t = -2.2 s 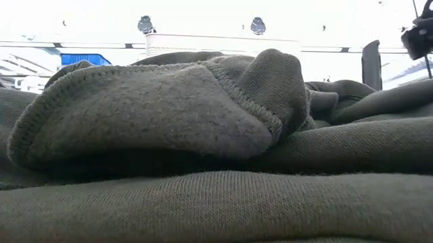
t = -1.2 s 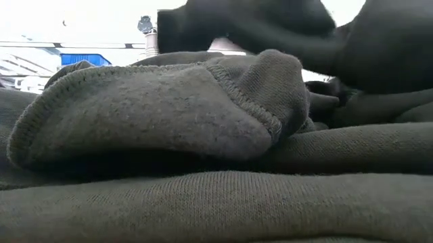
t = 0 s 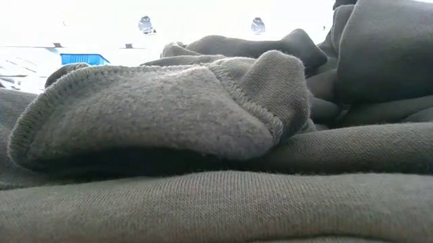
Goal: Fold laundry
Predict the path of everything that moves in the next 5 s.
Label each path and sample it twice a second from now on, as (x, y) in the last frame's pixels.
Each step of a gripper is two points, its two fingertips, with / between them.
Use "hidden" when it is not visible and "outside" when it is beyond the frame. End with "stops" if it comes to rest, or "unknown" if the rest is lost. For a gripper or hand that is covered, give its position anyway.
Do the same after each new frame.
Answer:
dark olive hoodie: (233, 142) (233, 142) (233, 143) (245, 142) (260, 142) (262, 142) (263, 142) (264, 141) (263, 139) (262, 136) (275, 131)
left gripper: outside outside outside outside outside outside outside (60, 112)/(83, 106) (73, 91)/(88, 88) (87, 70)/(93, 70) outside
right gripper: (362, 57)/(371, 57) (360, 65)/(369, 65) (359, 73)/(368, 73) (386, 79)/(394, 78) (419, 84)/(428, 82) (421, 82)/(429, 79) (422, 79)/(430, 77) (423, 77)/(430, 74) (423, 74)/(430, 72) stops

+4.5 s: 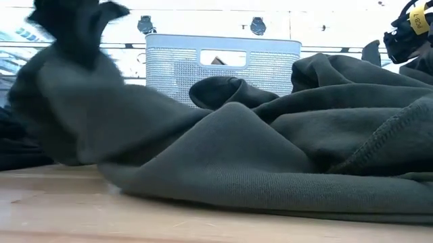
dark olive hoodie: (262, 136) (275, 131) (279, 133) (280, 136) (279, 134) (276, 127) stops
left gripper: (87, 70)/(93, 70) outside outside outside (226, 80)/(236, 77) (218, 38)/(225, 35) outside outside outside (129, 84)/(134, 78) (133, 103)/(140, 99)
right gripper: (423, 72)/(430, 70) (423, 72)/(430, 70) (422, 71)/(430, 68) (421, 70)/(429, 67) (421, 68)/(429, 66) (421, 68)/(429, 66) (418, 88)/(427, 85) (412, 117)/(423, 116) (410, 123)/(423, 122) (409, 127)/(423, 126) (409, 127)/(423, 126)

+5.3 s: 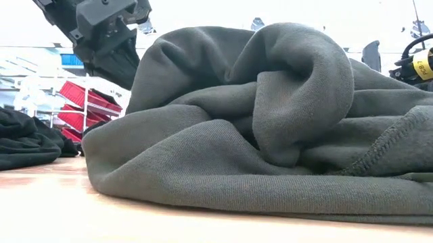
dark olive hoodie: (276, 128) (276, 128) (276, 128) (276, 128) (276, 128) (277, 127) (272, 119) (260, 106) (247, 99) (246, 98) (250, 103)
left gripper: (142, 95)/(149, 91) (139, 105)/(145, 101) (128, 120)/(148, 112) (119, 134)/(150, 126) (118, 146)/(143, 140) (120, 138)/(133, 136) (122, 92)/(132, 90) (132, 39)/(141, 37) (139, 14)/(148, 11) (141, 10)/(151, 8) (137, 16)/(146, 14)
right gripper: (409, 127)/(423, 126) (409, 127)/(423, 126) (409, 127)/(423, 126) (409, 127)/(423, 126) (409, 127)/(423, 126) (410, 125)/(422, 123) (407, 104)/(417, 102) (379, 56)/(388, 54) (312, 29)/(321, 27) (277, 22)/(286, 20) outside

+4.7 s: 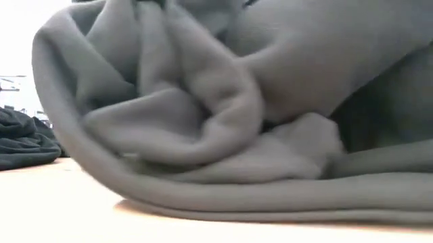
dark olive hoodie: (247, 98) (252, 107) (254, 113) (254, 115) (254, 115) (254, 115) (254, 114) (254, 114) (245, 97) (237, 79) (240, 69)
left gripper: (142, 10)/(152, 8) (133, 19)/(142, 17) (128, 24)/(137, 22) (127, 24)/(136, 22) (126, 25)/(135, 23) (125, 25)/(134, 23) (125, 26)/(134, 24) (125, 26)/(134, 24) (132, 20)/(140, 18) (138, 15)/(147, 13) outside
right gripper: (267, 20)/(276, 18) outside outside (284, 34)/(298, 30) outside outside outside outside outside outside outside

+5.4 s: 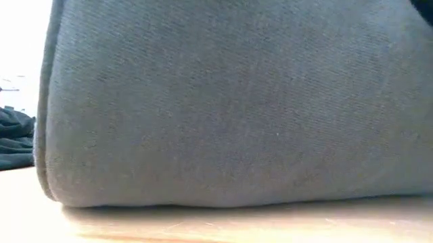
dark olive hoodie: (244, 64) (240, 69) (240, 68) (243, 76) (260, 72) (269, 79) (268, 86) (262, 99) (227, 98) (260, 84) (294, 64)

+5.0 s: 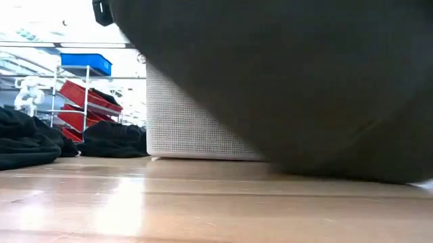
dark olive hoodie: (294, 64) (227, 61) (238, 87) (249, 114) (254, 127) (256, 130) (260, 132) (266, 132) (282, 98) (300, 56) (311, 30)
left gripper: (152, 12)/(157, 8) outside outside (147, 14)/(150, 5) (148, 17)/(149, 0) (146, 19)/(147, 2) (145, 20)/(146, 2) (144, 20)/(145, 3) (144, 30)/(146, 15) (144, 43)/(148, 30) (145, 51)/(149, 38)
right gripper: outside outside outside outside (190, 82)/(203, 84) (175, 105)/(189, 109) (180, 105)/(193, 108) (199, 88)/(210, 91) outside outside outside

